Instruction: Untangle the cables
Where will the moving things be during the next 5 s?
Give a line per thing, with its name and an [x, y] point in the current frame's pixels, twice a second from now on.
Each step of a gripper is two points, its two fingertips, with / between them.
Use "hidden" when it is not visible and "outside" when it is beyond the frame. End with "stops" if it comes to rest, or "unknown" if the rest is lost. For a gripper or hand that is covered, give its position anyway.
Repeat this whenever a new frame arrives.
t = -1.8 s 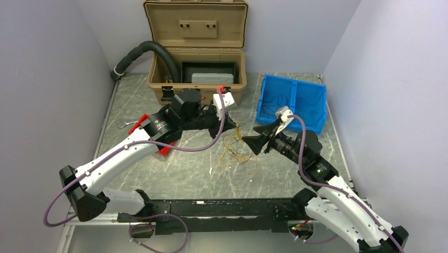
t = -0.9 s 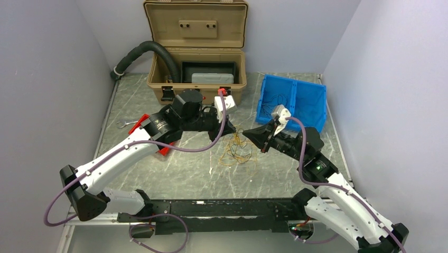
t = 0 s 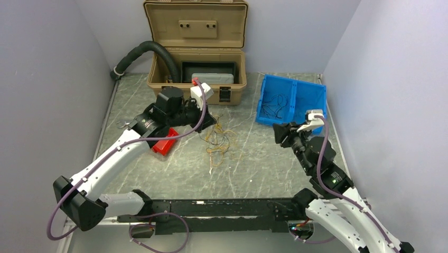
yellow cable: [219, 142] [225, 147] [229, 155] [231, 159] [232, 163] [233, 159] [229, 143] [215, 129] [202, 134] [199, 143] [199, 145]
thin black cable: [221, 140] [227, 143] [231, 152] [233, 157] [234, 161] [239, 155] [250, 140] [264, 130] [276, 132] [255, 136] [230, 145]
robot's left gripper: [216, 121]/[216, 121] [228, 131]/[228, 131] [232, 138]/[232, 138] [231, 144]/[231, 144] [232, 146]/[232, 146] [230, 137]/[230, 137] [206, 128]/[206, 128] [176, 119]/[176, 119] [152, 119]/[152, 119] [167, 118]/[167, 118] [179, 123]/[179, 123]
robot's right gripper: [273, 123]/[281, 123] [242, 139]/[252, 126] [238, 144]/[245, 128] [236, 149]/[242, 129] [237, 145]/[237, 144] [250, 134]/[250, 134] [292, 123]/[293, 124] [337, 133]/[337, 133] [358, 135]/[358, 135] [313, 116]/[314, 116] [258, 135]/[277, 133]

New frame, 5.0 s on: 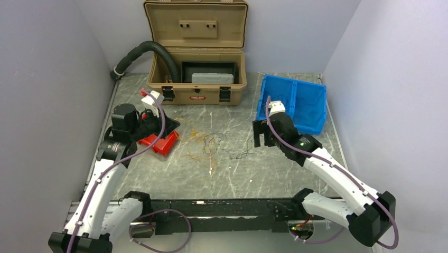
yellow cable: [199, 145] [201, 147] [201, 147] [201, 147] [200, 147] [200, 147] [200, 148] [205, 149] [210, 137] [199, 148] [199, 149]
thin black cable: [228, 145] [221, 145] [220, 145] [220, 145] [220, 145] [220, 145] [219, 145] [223, 145] [268, 130] [286, 131] [284, 129]
robot's left gripper: [179, 123]/[179, 123] [182, 126]/[182, 126] [182, 127]/[182, 127] [182, 127]/[182, 127] [182, 127]/[182, 127] [182, 128]/[182, 128] [181, 127]/[181, 127] [178, 126]/[178, 126] [155, 125]/[155, 125] [138, 128]/[138, 128] [146, 124]/[146, 124]
robot's right gripper: [255, 137]/[275, 133] [227, 142]/[243, 136] [230, 144]/[247, 143] [225, 148]/[241, 146] [213, 147]/[230, 143] [216, 145]/[234, 142] [220, 142]/[233, 140] [248, 142]/[248, 142] [301, 124]/[301, 124] [330, 124]/[330, 124] [337, 110]/[337, 110]

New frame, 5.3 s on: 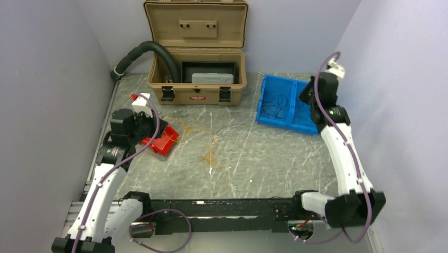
yellow cable: [203, 150] [206, 152] [207, 152] [209, 152] [211, 152] [210, 153] [209, 154] [208, 154] [204, 154] [192, 154] [195, 152]
thin black cable: [256, 122] [248, 120] [241, 120] [237, 121] [234, 126] [229, 131] [224, 133] [222, 133] [224, 132] [247, 118] [266, 98]
robot's left gripper: [167, 123]/[167, 123] [179, 126]/[179, 126] [188, 124]/[188, 124] [192, 120]/[192, 120] [196, 119]/[196, 119] [192, 121]/[192, 121] [192, 123]/[192, 123] [191, 125]/[191, 125] [178, 119]/[178, 119] [150, 117]/[150, 117] [163, 119]/[163, 119]
robot's right gripper: [305, 90]/[305, 91] [281, 89]/[281, 89] [277, 89]/[278, 89] [273, 83]/[273, 83] [269, 90]/[280, 95] [240, 118]/[251, 115] [224, 128]/[234, 118] [213, 137]/[220, 128] [221, 131]/[221, 131] [244, 111]/[244, 111] [261, 87]/[261, 87]

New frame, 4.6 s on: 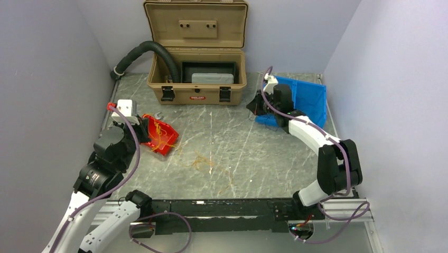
yellow cable: [189, 154] [197, 152] [200, 154] stops
thin black cable: [253, 114] [271, 92] [276, 105] [279, 93] [280, 90] [274, 107] [274, 108] [274, 98] [276, 94] [274, 108] [274, 110]
robot's left gripper: [148, 118]/[148, 118] [172, 120]/[172, 120] [179, 123]/[179, 123] [181, 122]/[181, 122] [182, 122]/[182, 122] [181, 122]/[181, 122] stops
robot's right gripper: [247, 106]/[248, 106] [271, 79]/[271, 79] [281, 91]/[281, 91] [283, 83]/[283, 83] [286, 67]/[286, 67] [274, 98]/[274, 98] [271, 104]/[271, 104] [276, 88]/[276, 88] [285, 74]/[285, 74] [275, 95]/[276, 95] [274, 99]/[278, 100]

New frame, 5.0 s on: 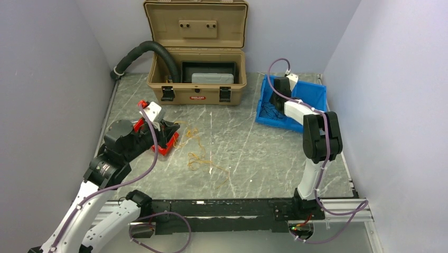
yellow cable: [200, 154] [200, 154] [202, 155] [203, 156] [204, 156] [205, 155] [208, 144] [219, 141] [220, 141] [206, 148] [200, 145]
robot's left gripper: [179, 125]/[179, 125] [181, 127]/[181, 127] [189, 129]/[189, 129] [192, 129]/[192, 129] [194, 129]/[194, 129] [190, 124]/[190, 124] [168, 115]/[168, 115] [150, 109]/[150, 109] [155, 106]/[155, 106] [104, 90]/[104, 90] [150, 91]/[150, 91]
robot's right gripper: [274, 99]/[278, 100] [273, 85]/[287, 91] [242, 112]/[257, 111] [220, 140]/[227, 128] [203, 136]/[207, 117] [206, 137]/[206, 137] [238, 132]/[238, 132] [286, 131]/[286, 131] [286, 133]/[287, 133] [301, 142]/[301, 142] [287, 131]/[287, 131]

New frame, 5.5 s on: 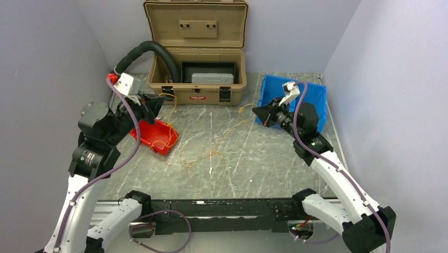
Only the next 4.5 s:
yellow cable: [193, 140] [197, 140] [202, 139] [197, 140] [190, 141] [185, 142] [184, 144] [185, 147] stops
robot's left gripper: [166, 95]/[166, 95] [203, 86]/[203, 86] [188, 91]/[208, 95] [124, 106]/[149, 101] [109, 125]/[135, 116] [109, 128]/[135, 120] [107, 130]/[133, 122] [107, 130]/[133, 123] [115, 129]/[141, 124] [152, 132]/[173, 134]
robot's right gripper: [254, 108]/[254, 108] [272, 92]/[273, 92] [263, 98]/[263, 98] [209, 109]/[209, 108] [167, 99]/[168, 99] [153, 91]/[153, 91] [151, 103]/[151, 103] [145, 126]/[145, 126] [154, 128]/[165, 120] [191, 128]/[206, 121]

